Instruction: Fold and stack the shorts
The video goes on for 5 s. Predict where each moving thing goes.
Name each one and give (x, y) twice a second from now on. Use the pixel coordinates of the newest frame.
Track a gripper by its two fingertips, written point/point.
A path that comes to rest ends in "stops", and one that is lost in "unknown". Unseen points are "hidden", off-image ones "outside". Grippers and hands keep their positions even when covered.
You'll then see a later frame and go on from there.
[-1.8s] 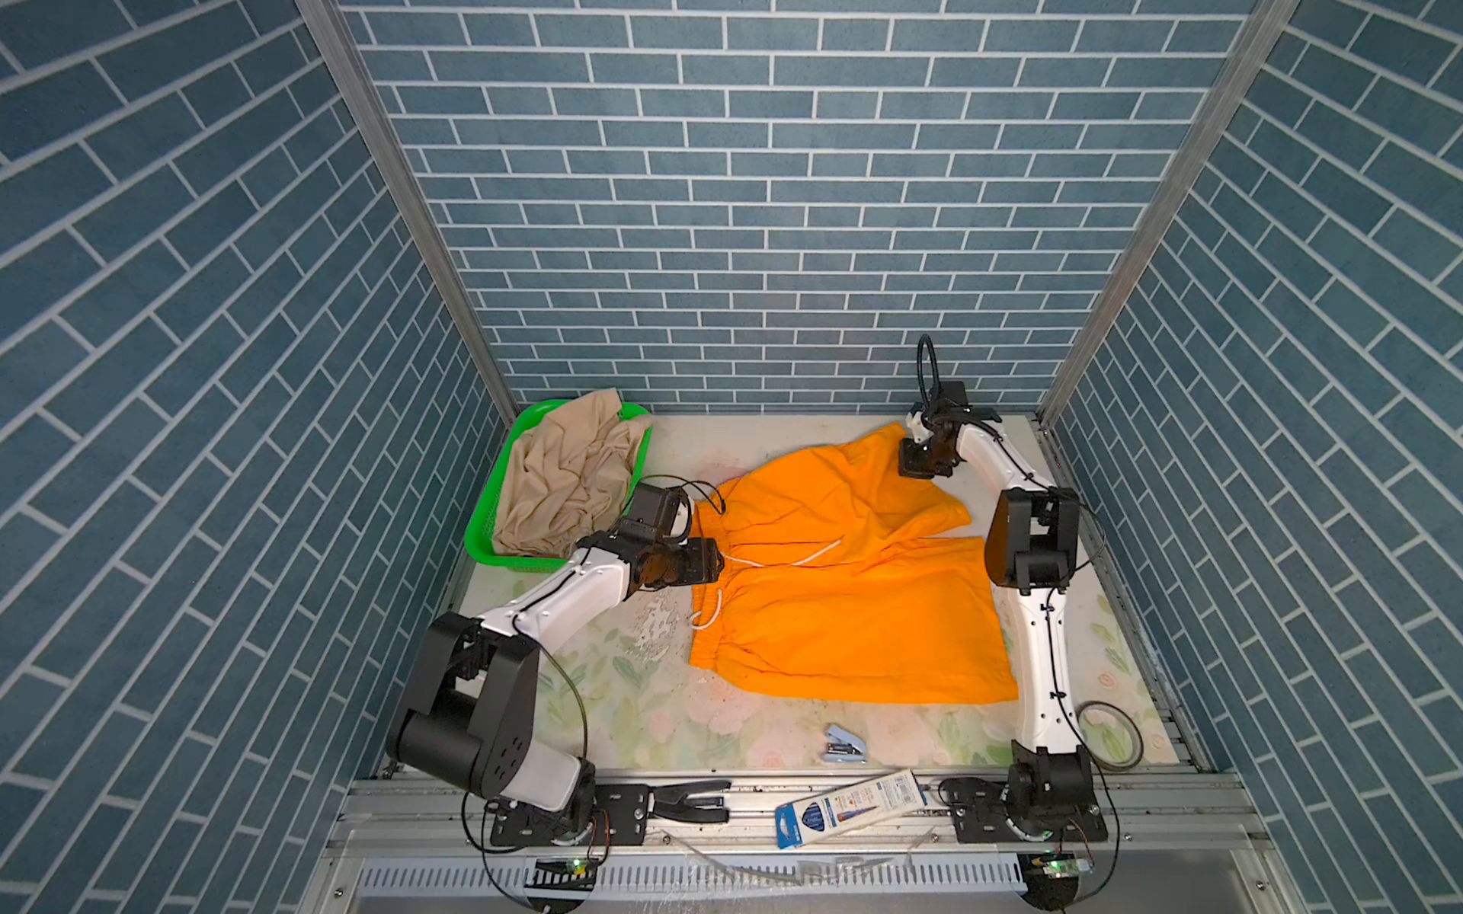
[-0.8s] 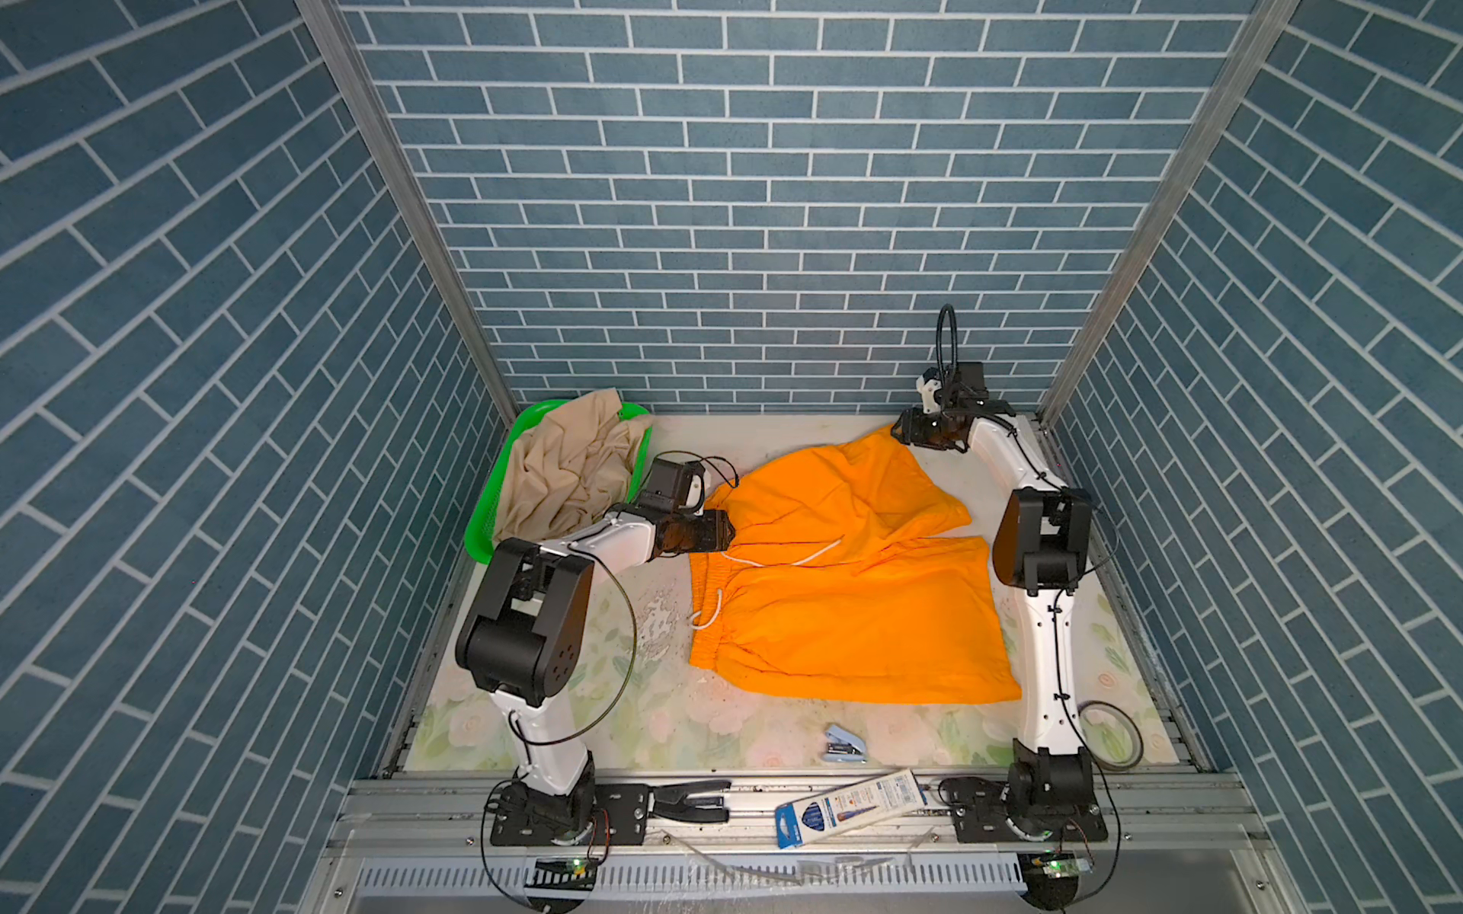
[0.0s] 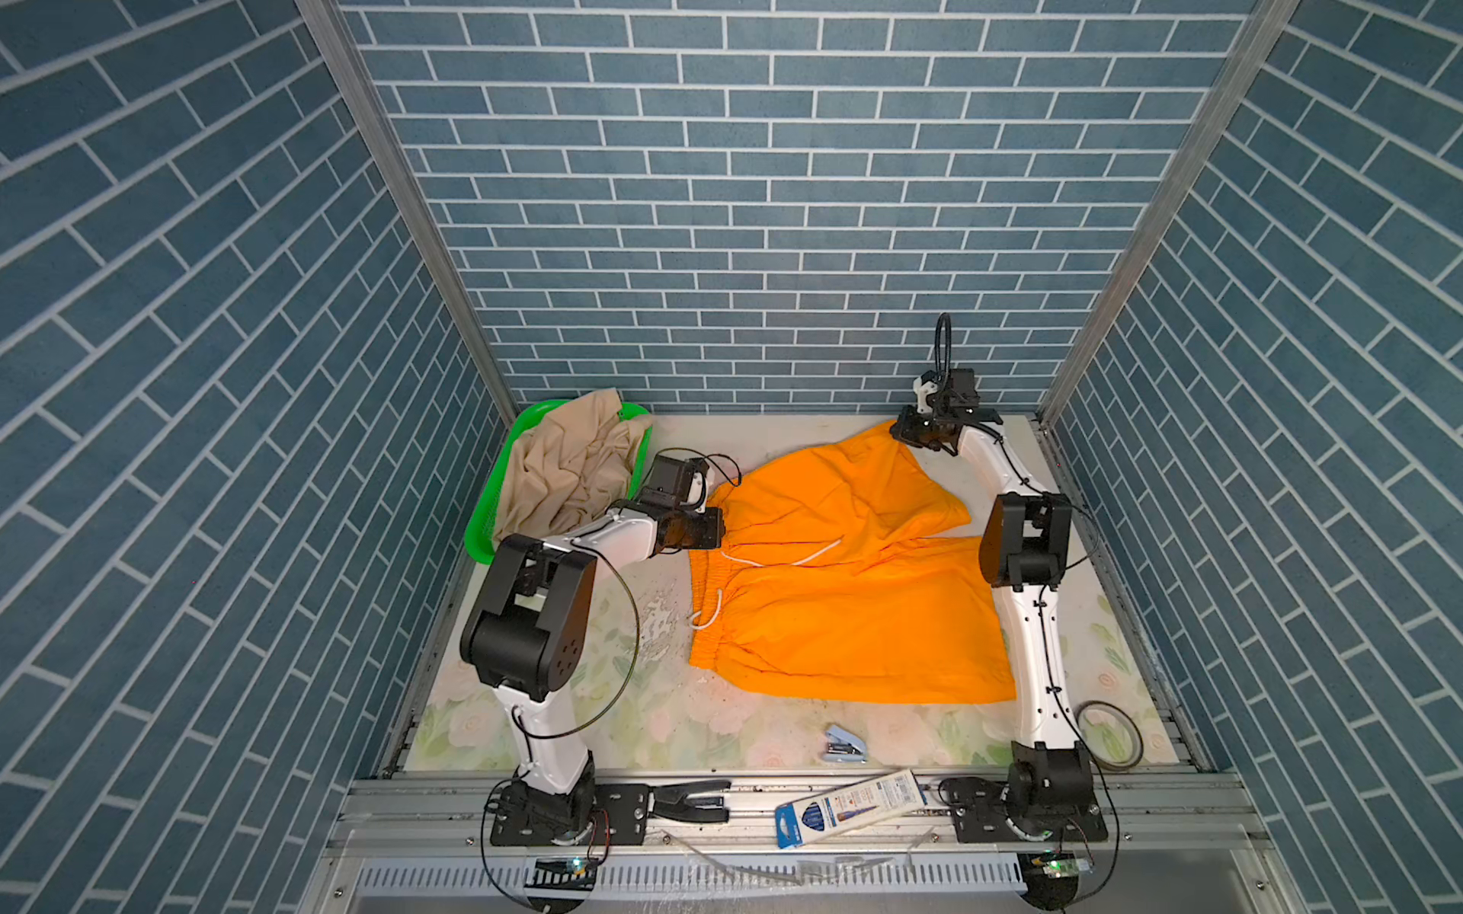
robot's left gripper: (716, 530)/(724, 530) (719, 525)/(721, 525) (709, 514)/(735, 516) (708, 539)/(738, 538) (716, 540)/(733, 539) (720, 540)/(721, 540) (701, 532)/(724, 532) (657, 569)/(709, 560) (640, 660)/(691, 638) (652, 672)/(697, 644) (664, 671)/(708, 644)
robot's right gripper: (888, 429)/(889, 429) (910, 403)/(912, 403) (924, 421)/(958, 425) (954, 481)/(988, 490) (944, 508)/(965, 516) (960, 507)/(962, 508) (966, 513)/(989, 521) (1000, 560)/(1028, 575) (990, 669)/(1018, 694) (989, 688)/(1015, 719) (993, 690)/(1004, 706)

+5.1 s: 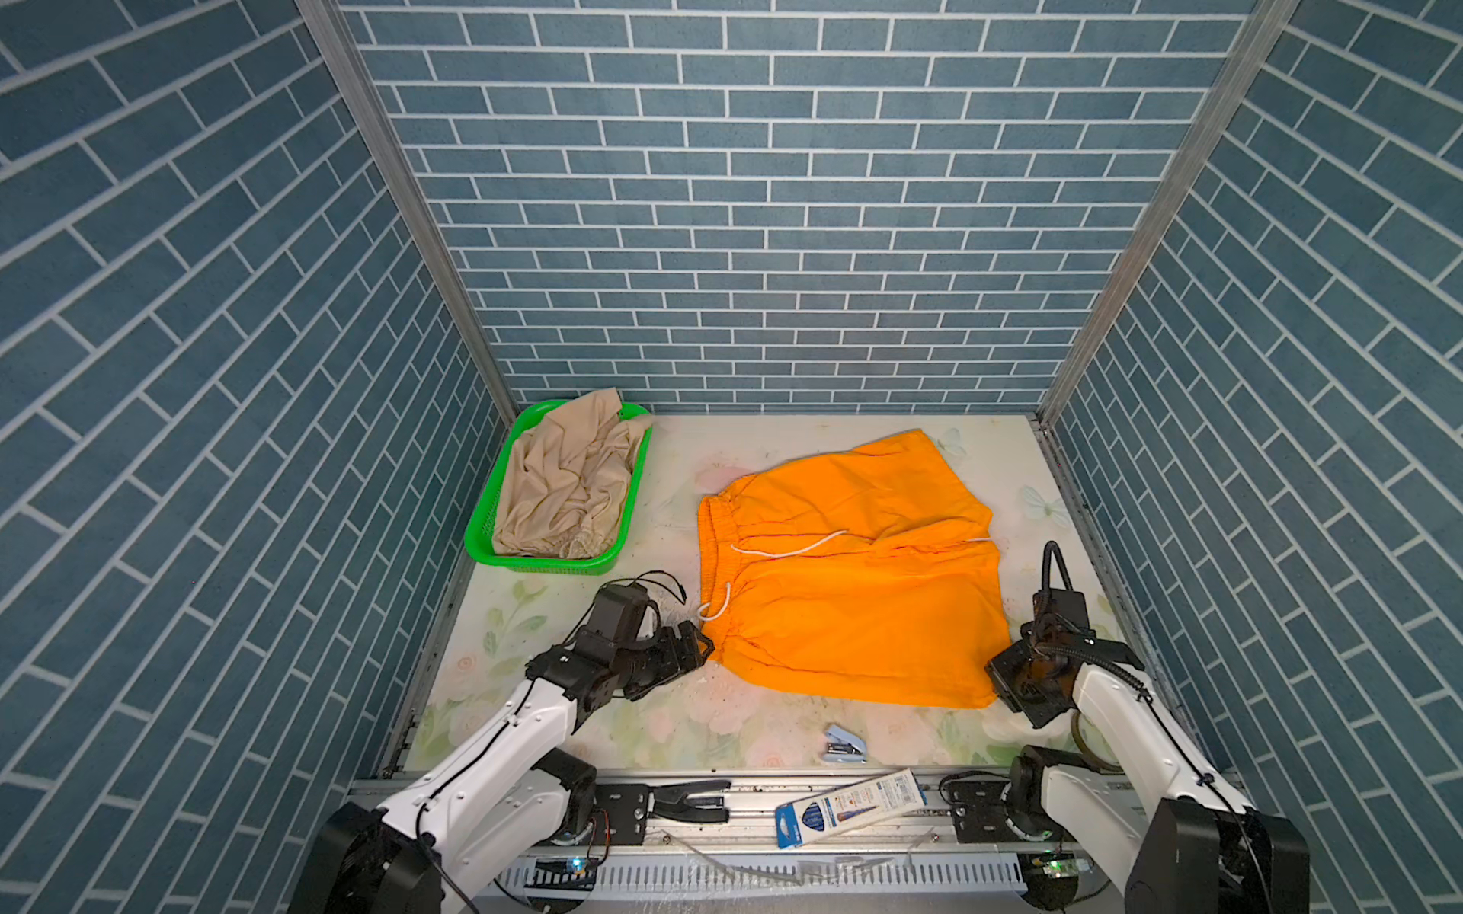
orange shorts: (860, 578) (860, 574) (860, 574) (860, 574) (864, 562) (869, 549) (870, 536) (866, 525) (863, 526) (856, 526) (850, 530)
robot's left gripper: (669, 670)/(712, 647) (686, 668)/(723, 657) (686, 639)/(722, 638) (701, 657)/(720, 658) (725, 644)/(727, 644) (732, 654)/(734, 654) (747, 635)/(748, 635) (739, 605)/(740, 605) (730, 600)/(731, 600) (721, 587)/(722, 587) (687, 571)/(728, 547)
robot's right gripper: (997, 691)/(1000, 694) (999, 673)/(1000, 674) (1000, 672)/(1001, 673) (1001, 669)/(1002, 670) (1019, 638)/(1020, 639) (1070, 572)/(1071, 572) (1034, 471)/(1036, 471) (967, 412)/(969, 413) (936, 422)/(937, 422) (916, 417)/(918, 417) (900, 395)/(918, 400)

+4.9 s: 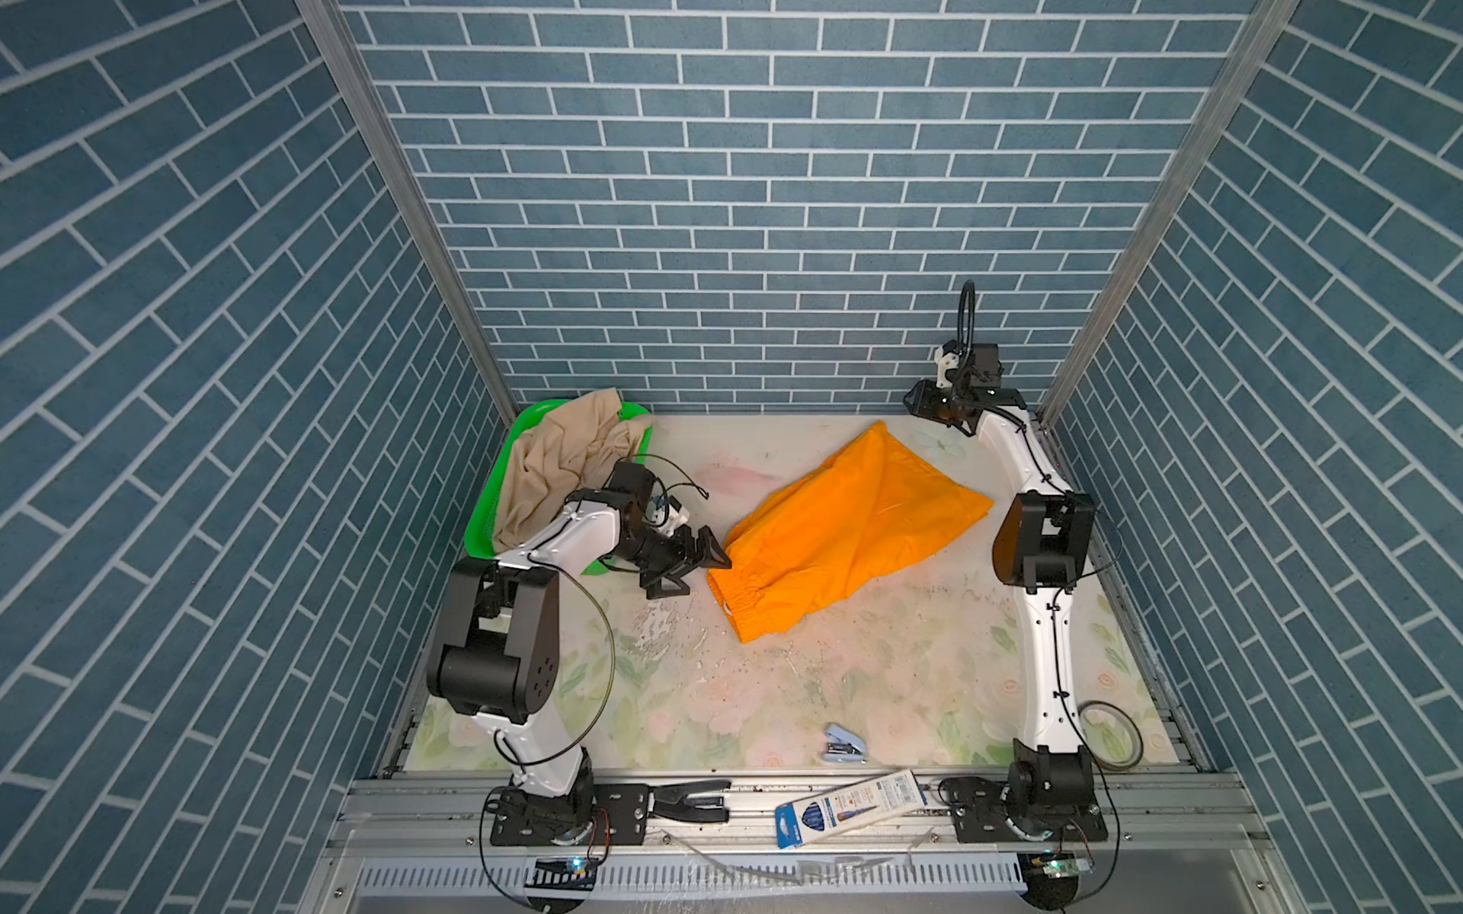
orange shorts: (850, 530) (850, 530) (850, 530) (849, 531) (853, 537) (864, 548) stops
robot's left gripper: (691, 589)/(729, 566) (703, 540)/(750, 528) (734, 554)/(780, 549) (727, 547)/(774, 546) (726, 546)/(772, 548) (724, 531)/(770, 540) (718, 535)/(767, 533) (743, 597)/(791, 595) (733, 598)/(781, 602) (691, 520)/(746, 526) (567, 540)/(629, 521)
robot's right gripper: (901, 399)/(919, 403) (932, 435)/(956, 443) (956, 483)/(982, 489) (956, 496)/(981, 501) (970, 519)/(971, 519) (1005, 582)/(1017, 590) (983, 535)/(1000, 543) (903, 587)/(920, 593) (922, 593)/(939, 601) (891, 553)/(911, 553) (736, 613)/(750, 591)

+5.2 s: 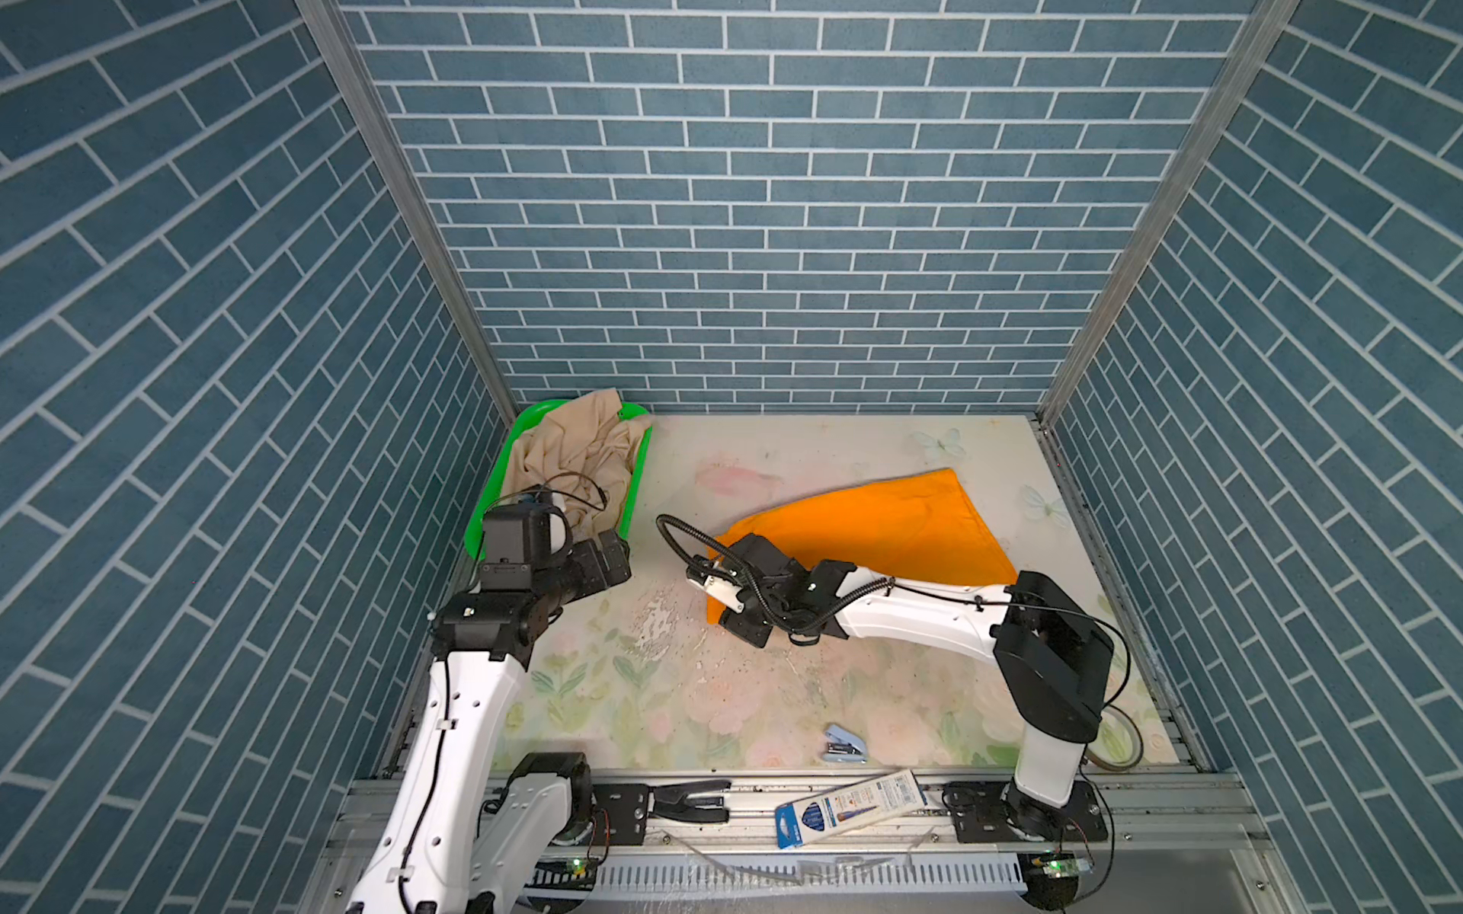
orange shorts: (864, 555) (864, 555) (869, 555) (871, 553) (866, 553) (862, 553) (860, 554) (838, 570) (823, 588) stops
robot's left gripper: (567, 567)/(626, 546) (560, 588)/(618, 562) (563, 594)/(620, 568) (592, 601)/(642, 573) (660, 600)/(697, 573) (696, 599)/(730, 574) (729, 577)/(731, 576) (717, 555)/(721, 554) (708, 542)/(712, 542) stops
robot's right gripper: (723, 621)/(735, 595) (728, 633)/(734, 601) (730, 621)/(733, 591) (733, 611)/(734, 608) (734, 613)/(735, 611) (726, 608)/(727, 605) (722, 615)/(732, 599) (831, 546)/(833, 545) (778, 622)/(779, 621) (783, 560)/(784, 559) (763, 533)/(764, 532)

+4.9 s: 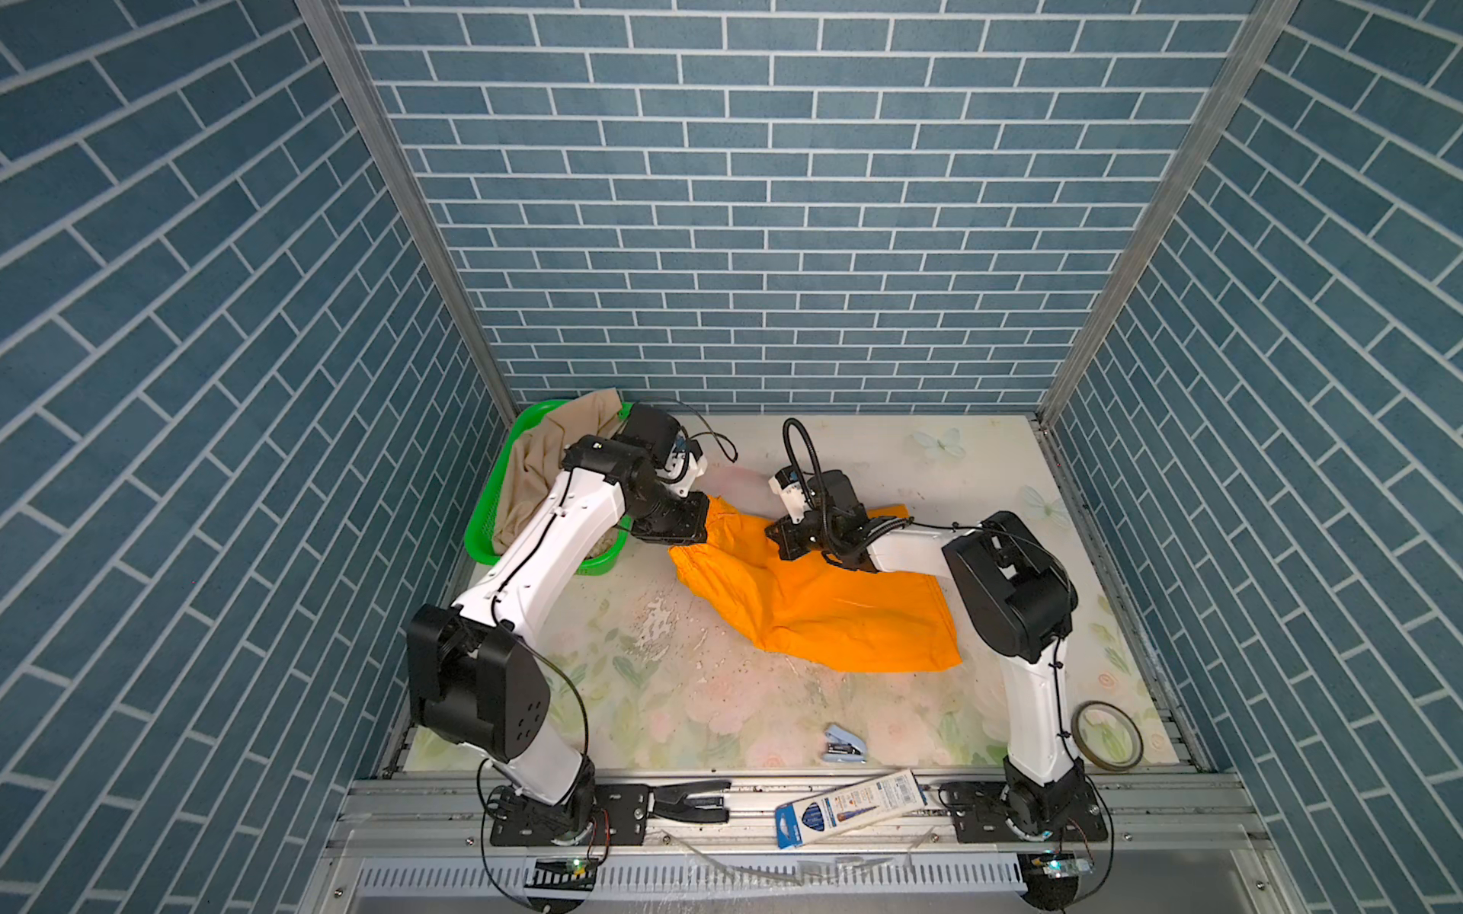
robot's left gripper: (701, 538)/(705, 538) (696, 528)/(701, 528) (698, 520)/(702, 521) (689, 516)/(693, 516) (701, 513)/(706, 514) (746, 527)/(750, 528) (817, 555)/(821, 557) (852, 586)/(857, 588) (859, 567)/(912, 591) (727, 563)/(784, 578) (742, 635)/(771, 643)
robot's right gripper: (767, 531)/(768, 531) (774, 536)/(774, 535) (776, 617)/(777, 616) (739, 645)/(740, 645) (826, 622)/(827, 621) (890, 691)/(891, 691) (890, 693)/(891, 693) (889, 693)/(890, 693) (901, 684)/(915, 685) (875, 619)/(897, 616) (888, 640)/(900, 639)

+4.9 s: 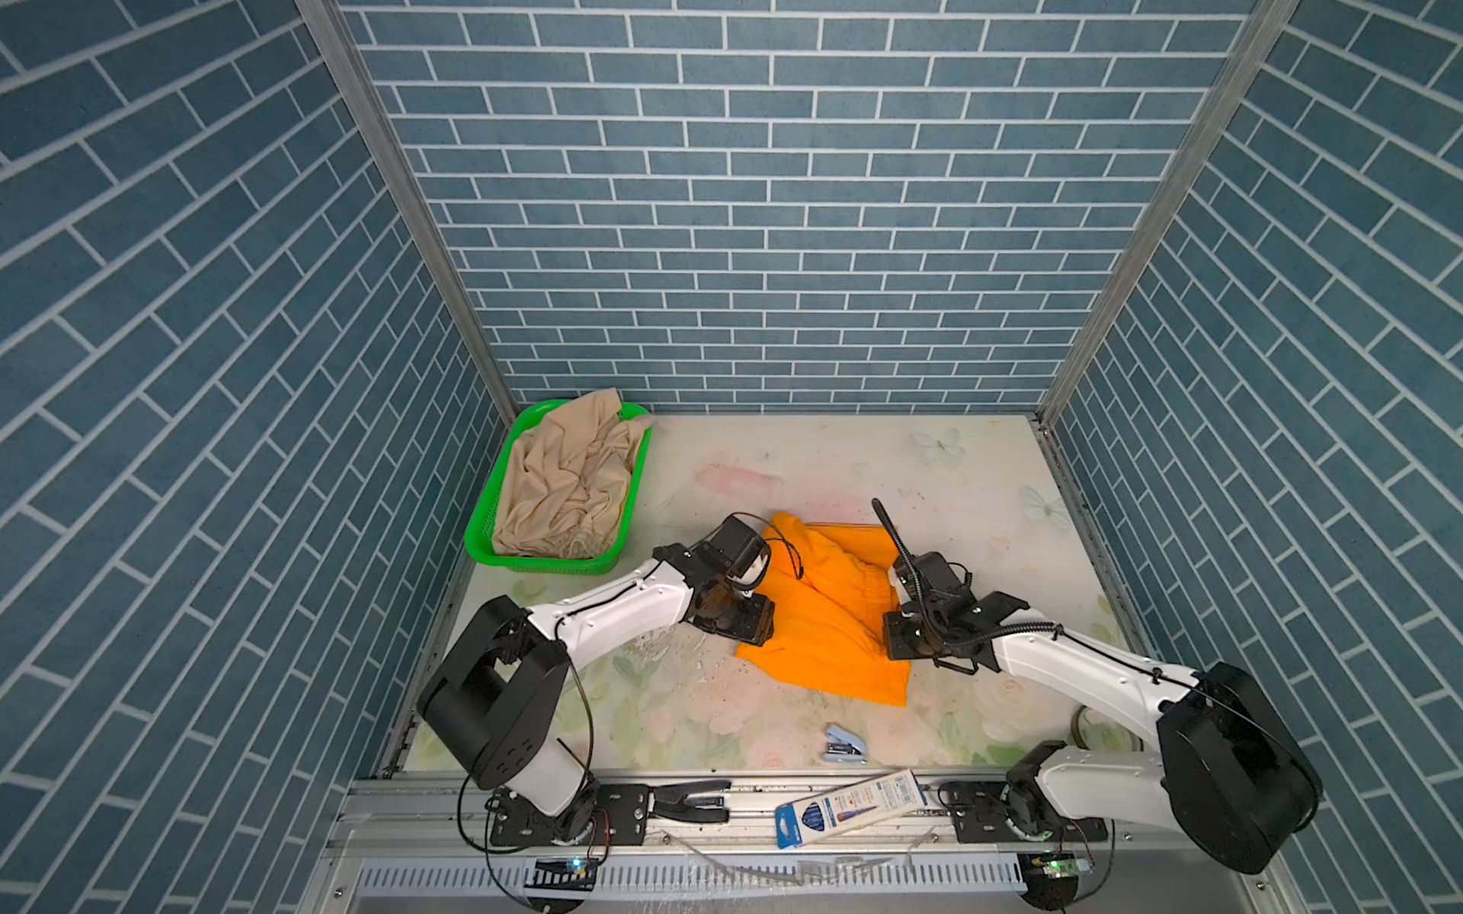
orange shorts: (827, 610) (830, 610) (830, 610) (830, 610) (830, 610) (830, 613) (849, 591) (892, 548) (928, 519) (932, 511) (942, 492)
robot's left gripper: (740, 626)/(771, 634) (740, 648)/(763, 655) (737, 655)/(752, 659) (727, 655)/(753, 662) (683, 589)/(742, 599) (644, 604)/(705, 609) (639, 606)/(700, 610) (635, 609)/(696, 612) stops
robot's right gripper: (885, 638)/(892, 637) (865, 569)/(893, 565) (875, 576)/(879, 575) (882, 567)/(902, 565) (836, 583)/(859, 565) (806, 615)/(821, 587) (819, 609)/(836, 583) (889, 520)/(914, 506) (912, 487)/(944, 477) (922, 550)/(955, 545) (939, 513)/(972, 512)

